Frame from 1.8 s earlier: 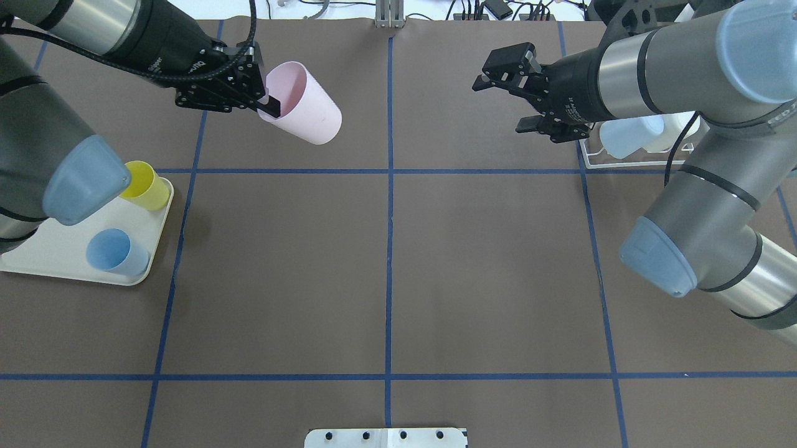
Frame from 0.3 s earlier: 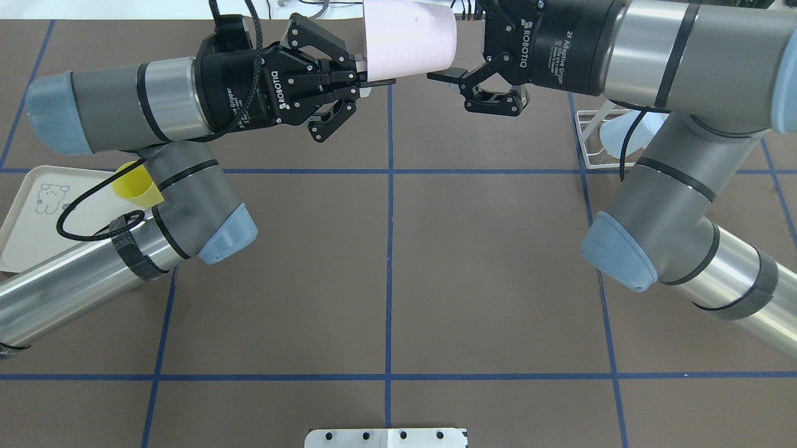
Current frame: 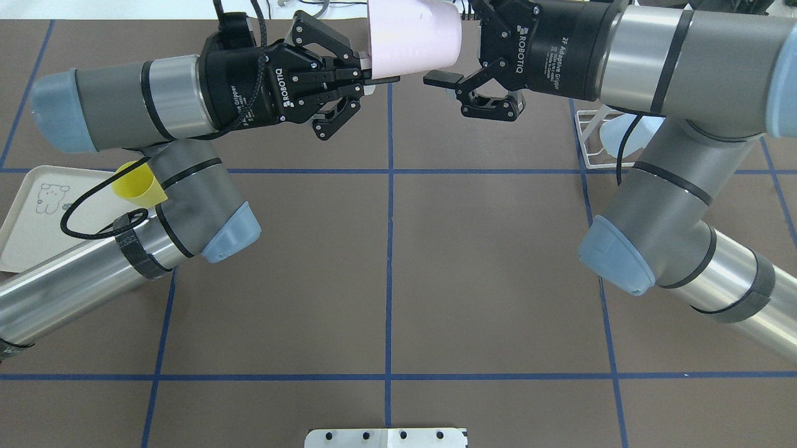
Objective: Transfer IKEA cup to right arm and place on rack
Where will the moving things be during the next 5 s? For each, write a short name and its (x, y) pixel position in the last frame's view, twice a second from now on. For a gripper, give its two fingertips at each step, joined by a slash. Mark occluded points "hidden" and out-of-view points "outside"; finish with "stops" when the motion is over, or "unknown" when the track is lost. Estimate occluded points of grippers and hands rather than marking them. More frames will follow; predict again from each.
pink cup: (413, 34) (418, 34) (441, 24) (528, 20) (615, 17) (646, 31) (660, 46) (652, 47) (647, 58) (641, 68) (632, 77)
robot's left gripper: (398, 70)/(398, 68) (408, 70)/(407, 57) (402, 71)/(400, 8) (373, 48)/outside (364, 52)/outside (362, 57)/(360, 1) (363, 59)/(362, 3) (364, 60)/(363, 4) (366, 62)/(365, 6) (366, 62)/(365, 7) (360, 68)/(362, 16)
robot's right gripper: outside/(429, 73) (417, 2)/(420, 66) outside/(446, 49) outside/(556, 13) outside/(639, 12) (646, 10)/(682, 20) (647, 28)/(683, 33) (638, 29)/(674, 34) (634, 43)/(670, 46) (626, 54)/(661, 58) (617, 60)/(659, 63)

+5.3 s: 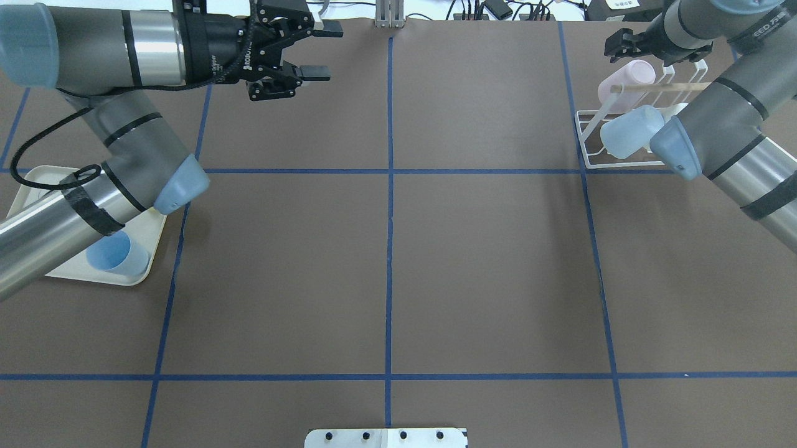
light blue cup: (117, 253) (117, 253) (117, 253) (117, 253) (117, 253) (117, 253) (115, 252) (114, 251) (125, 241) (201, 188) (277, 135)
robot's left gripper: (329, 71)/(339, 31) (190, 72)/(207, 53) (84, 141)/(107, 138) (71, 206)/(101, 205) (67, 240)/(100, 240) (76, 251)/(108, 252) (88, 255)/(117, 257) (107, 257)/(108, 257) (97, 247)/(98, 247) (112, 215)/(113, 215) (239, 153)/(240, 152)
robot's right gripper: (614, 57)/(664, 60) (608, 45)/(658, 48) (610, 45)/(661, 48) (614, 52)/(665, 56) (619, 58)/(671, 62) (620, 59)/(672, 63) (620, 60)/(673, 64) (621, 60)/(673, 64) (621, 60)/(674, 64) (609, 61)/(661, 67) (547, 71)/(596, 88)

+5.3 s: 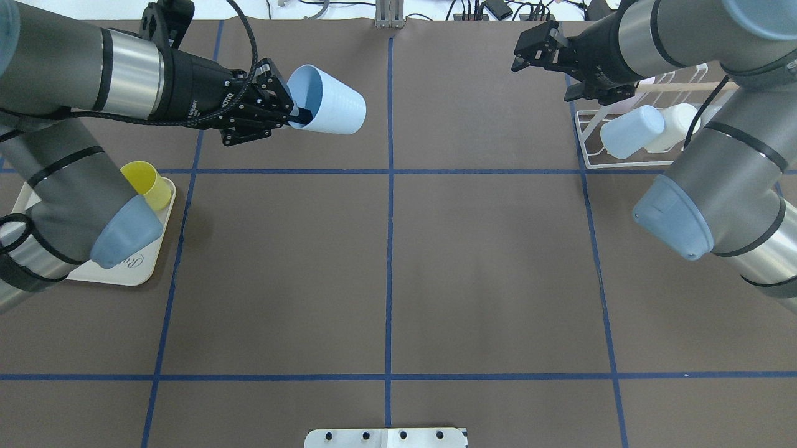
light blue cup: (325, 101) (338, 75) (351, 50) (350, 43) (370, 28) (389, 31) (408, 35) (426, 41) (427, 42) (429, 44) (435, 45)
robot's left gripper: (310, 120)/(311, 119) (353, 91)/(353, 89) (352, 75)/(352, 73) (364, 68)/(363, 66) (380, 61)/(379, 59) (399, 64)/(398, 62) (416, 69)/(415, 67) (432, 76)/(431, 74) (434, 79)/(434, 76) (436, 78)/(435, 76) (446, 73)/(444, 70)
robot's right gripper: (518, 66)/(566, 93) (482, 29)/(521, 80) (469, 1)/(498, 69) outside/(480, 68) outside/(463, 61) outside/(454, 68) outside/(449, 73) outside/(448, 73) outside/(448, 73) outside/(447, 75) (427, 9)/(439, 67)

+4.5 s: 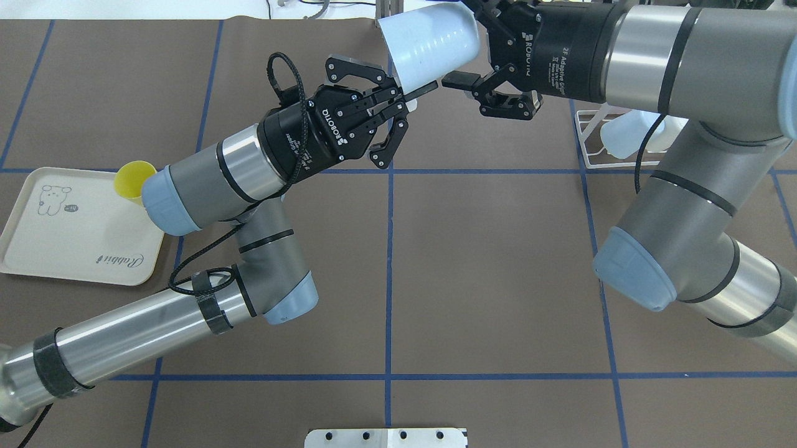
light blue cup: (428, 44) (435, 45) (445, 38) (478, 19) (556, 7) (632, 3) (664, 15) (696, 28) (692, 42) (680, 55) (679, 59)
robot's left gripper: (436, 78)/(435, 76) (445, 73)/(444, 71) (449, 89)/(432, 47) (439, 102)/(410, 30) (435, 102)/(408, 31) (437, 100)/(416, 32) (434, 95)/(421, 30) stops
robot's right gripper: outside/(447, 75) (427, 9)/(439, 67) (426, 7)/(438, 66) outside/(475, 39) outside/(556, 19) outside outside/(717, 1) (685, 19)/(722, 21) (670, 29)/(705, 31) (662, 41)/(697, 43) (660, 46)/(695, 47)

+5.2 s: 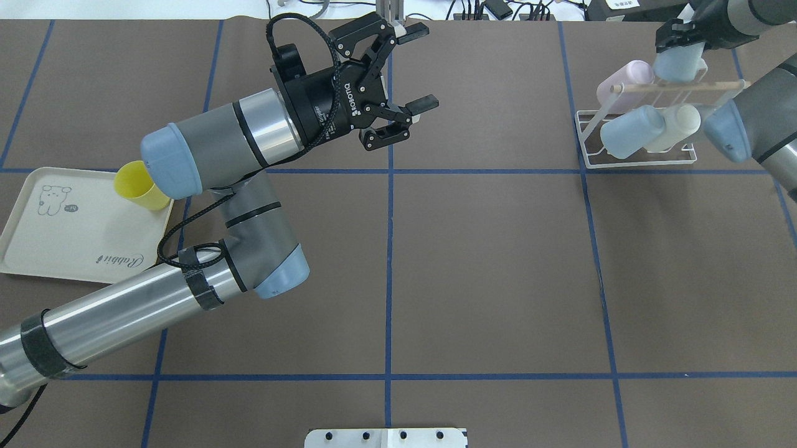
light blue cup: (679, 60) (679, 61) (676, 63) (671, 67) (663, 73) (658, 78) stops
robot's left gripper: (437, 96)/(427, 30) (438, 96)/(429, 30) (439, 96)/(429, 30) (438, 96)/(428, 30) (437, 94)/(428, 28) (428, 94)/(429, 31) (336, 87)/(360, 48) (195, 75)/(233, 68) (113, 90)/(157, 100) (96, 122)/(139, 138) (88, 149)/(130, 162)
robot's right gripper: (660, 47)/(695, 47) (661, 48)/(696, 49) (657, 51)/(692, 52) (653, 56)/(687, 57) (646, 61)/(687, 61) (640, 52)/(688, 52) (642, 34)/(692, 34) (648, 29)/(704, 32) (655, 44)/(711, 49) (659, 56)/(715, 61) (663, 61)/(718, 66)

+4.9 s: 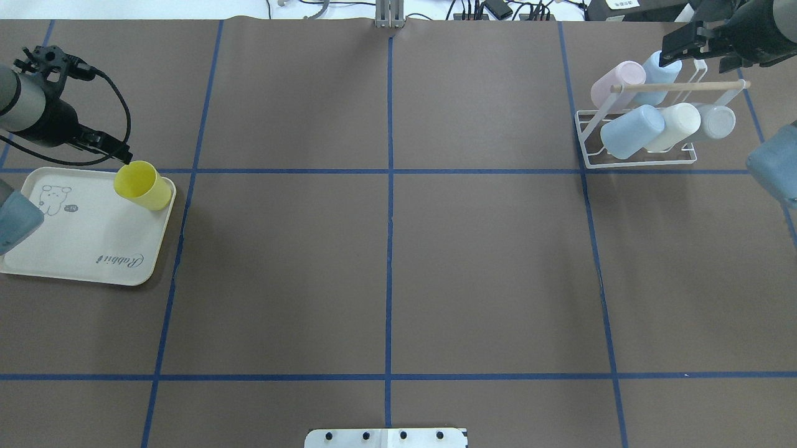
yellow cup: (142, 185) (142, 185) (142, 185) (140, 186) (137, 188) (131, 176) (162, 143) (265, 128) (315, 114) (355, 89) (375, 74)
robot's left gripper: (90, 145)/(132, 158) (89, 157)/(130, 170) (99, 169)/(139, 182) (114, 179)/(138, 187) (124, 185)/(125, 186) (113, 171)/(114, 171) (137, 140)/(138, 140) (245, 134)/(246, 134) (327, 128)/(328, 127) (370, 106)/(370, 105) (365, 104)/(364, 102)
robot's right gripper: (663, 61)/(718, 66) (664, 61)/(719, 66) (663, 63)/(718, 68) (661, 65)/(717, 70) (660, 66)/(715, 70) (657, 63)/(712, 68) (640, 67)/(694, 73) (572, 70)/(623, 86) (524, 45)/(565, 82) (492, 22)/(517, 82) (467, 18)/(485, 88)

